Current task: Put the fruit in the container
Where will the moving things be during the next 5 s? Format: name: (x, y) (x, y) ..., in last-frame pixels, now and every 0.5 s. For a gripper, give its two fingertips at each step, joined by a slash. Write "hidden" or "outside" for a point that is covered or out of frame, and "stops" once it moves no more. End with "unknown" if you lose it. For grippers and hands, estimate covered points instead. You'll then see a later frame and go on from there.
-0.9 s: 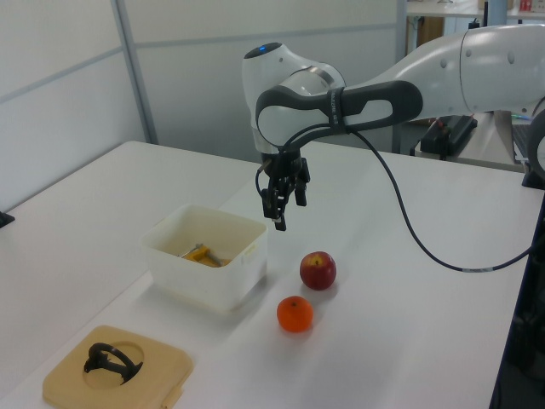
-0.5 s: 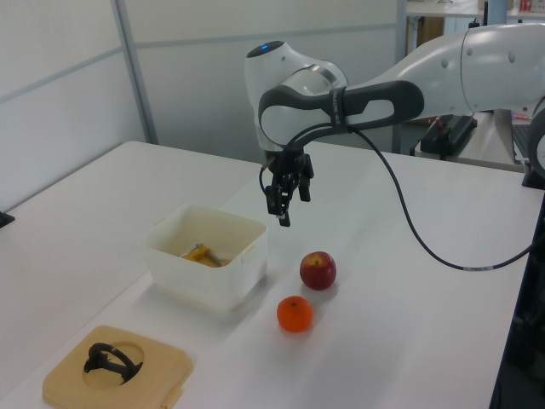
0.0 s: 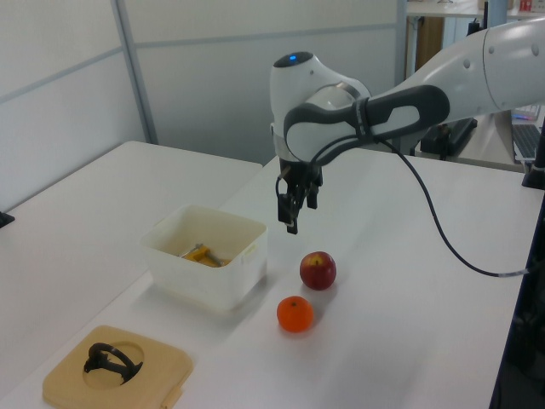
red apple: (318, 270) (318, 270) (316, 267) (308, 253) (278, 222) (239, 233) (230, 247) (235, 252) (236, 256) stops
orange: (295, 314) (295, 314) (295, 314) (295, 314) (295, 314) (295, 314) (295, 314) (295, 314) (295, 314) (295, 314) (286, 304)
gripper: (312, 208)/(293, 231) (319, 241)/(304, 266) (326, 254)/(315, 281) (322, 250)/(311, 275) (289, 205)/(271, 223) (257, 206)/(232, 223) (272, 213)/(248, 232) (294, 247)/(276, 271) (307, 272)/(294, 302) (305, 291)/(296, 323) (298, 298)/(291, 325)

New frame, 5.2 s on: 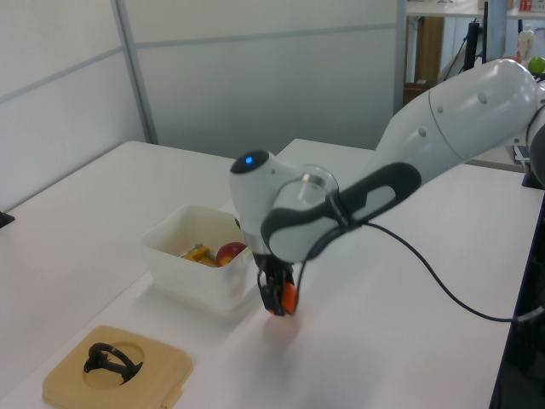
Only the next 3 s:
orange: (281, 298) (251, 233) (232, 227) hidden hidden hidden hidden
gripper: (290, 289)/(281, 315) (263, 228)/(245, 246) (245, 223)/(224, 238) (260, 215)/(235, 233) (274, 210)/(250, 231) (276, 212)/(254, 234) unknown

